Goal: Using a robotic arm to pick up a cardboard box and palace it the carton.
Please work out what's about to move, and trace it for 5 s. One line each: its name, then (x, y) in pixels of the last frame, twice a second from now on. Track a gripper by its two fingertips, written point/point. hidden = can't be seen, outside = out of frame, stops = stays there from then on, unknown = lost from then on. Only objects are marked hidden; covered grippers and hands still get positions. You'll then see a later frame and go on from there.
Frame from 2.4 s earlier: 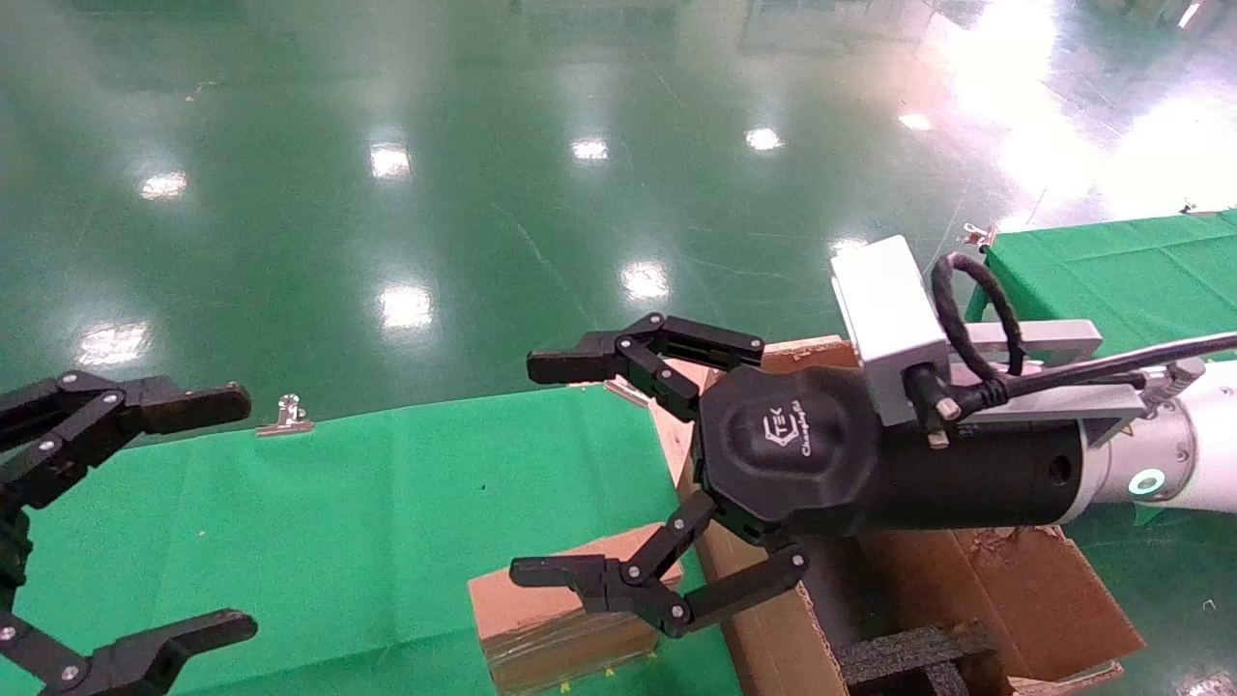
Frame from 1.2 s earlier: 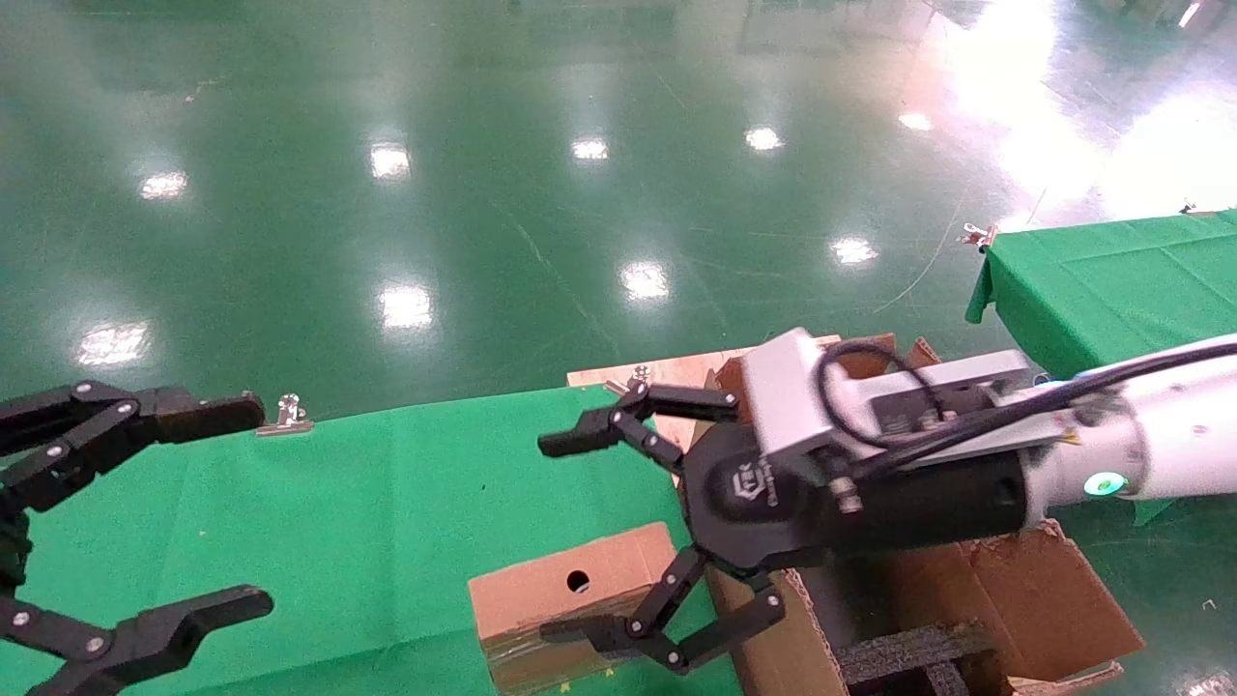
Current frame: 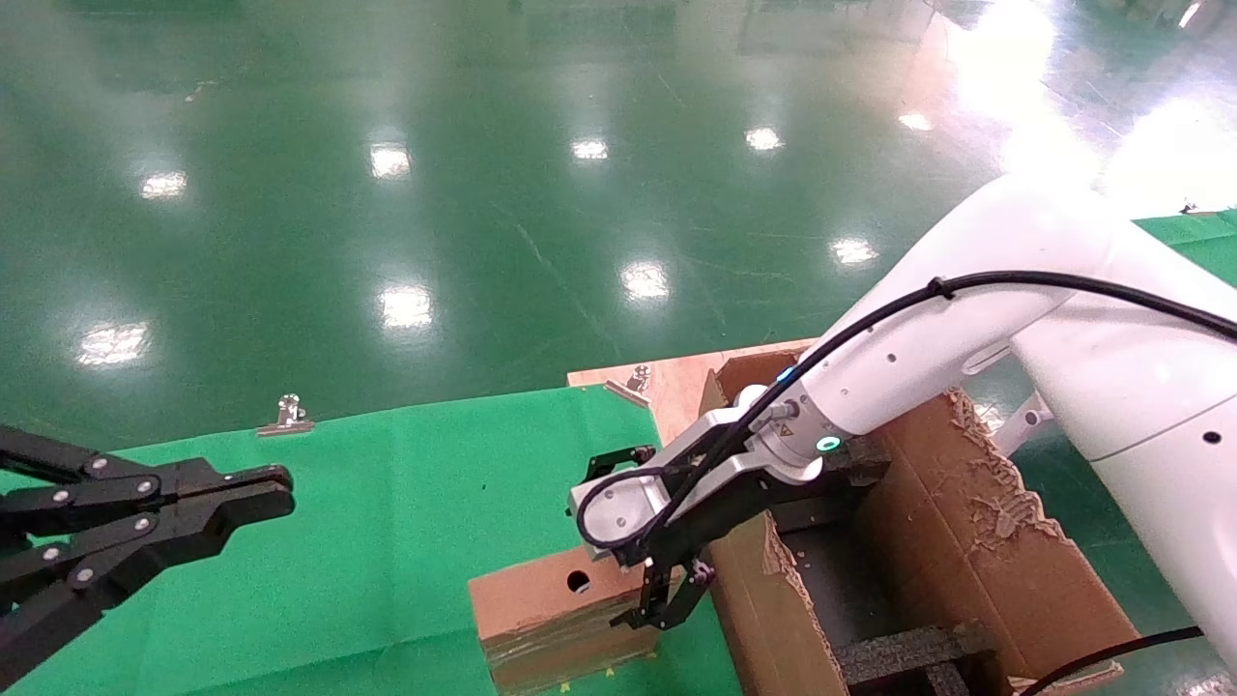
small cardboard box: (574, 609) (573, 603) (573, 598) (572, 573) (579, 466) (620, 329) (720, 298) (897, 326) (990, 391) stops
robot's left gripper: (140, 549)/(140, 526) (140, 544)/(140, 529) (135, 573)/(135, 505) (110, 625)/(113, 470) (82, 664)/(90, 452) stops
robot's right gripper: (615, 616)/(581, 529) (624, 613)/(586, 529) (616, 609)/(585, 540) (603, 587)/(587, 549) (607, 455)/(598, 432) (649, 332)/(641, 309) (741, 304)/(736, 281) (930, 321)/(928, 299) (1024, 390)/(1024, 370) (1027, 395)/(1028, 376) (1024, 392)/(1032, 380)

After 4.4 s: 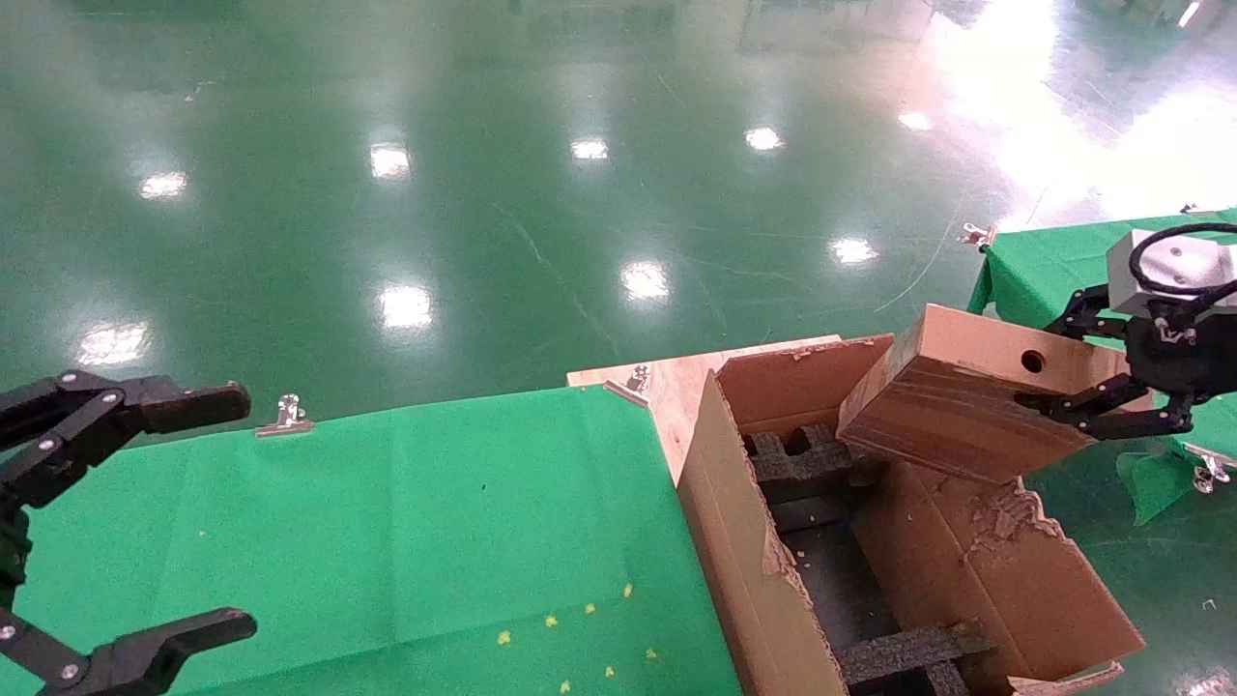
small cardboard box: (992, 394) (990, 392) (1009, 423) (1003, 431) (987, 467) (973, 494) (954, 507) (937, 519) (927, 535) stops
robot's right gripper: (1030, 396)/(1030, 377) (1022, 391)/(1029, 377) (1033, 407)/(1044, 399) (1033, 417)/(1045, 410) (1010, 455)/(1023, 450) (992, 480)/(1005, 476) (965, 488)/(976, 484) (939, 508)/(950, 504) (925, 542)/(935, 538) (916, 543)/(925, 539) (912, 542)/(925, 536)

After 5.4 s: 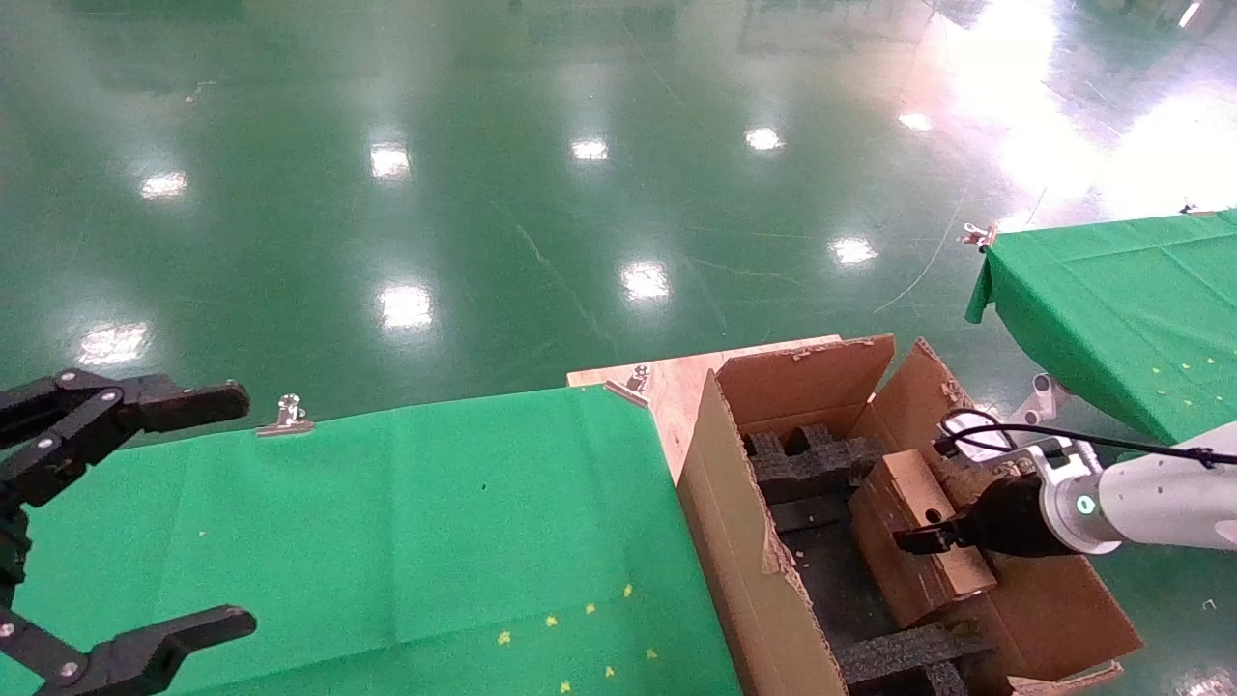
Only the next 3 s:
small cardboard box: (920, 537) (899, 552) stops
robot's right gripper: (910, 531)/(936, 520) (888, 446)/(933, 426) (777, 349)/(826, 316) (716, 351)/(760, 318) (641, 381)/(679, 329) (569, 428)/(599, 346) (527, 484)/(547, 364)

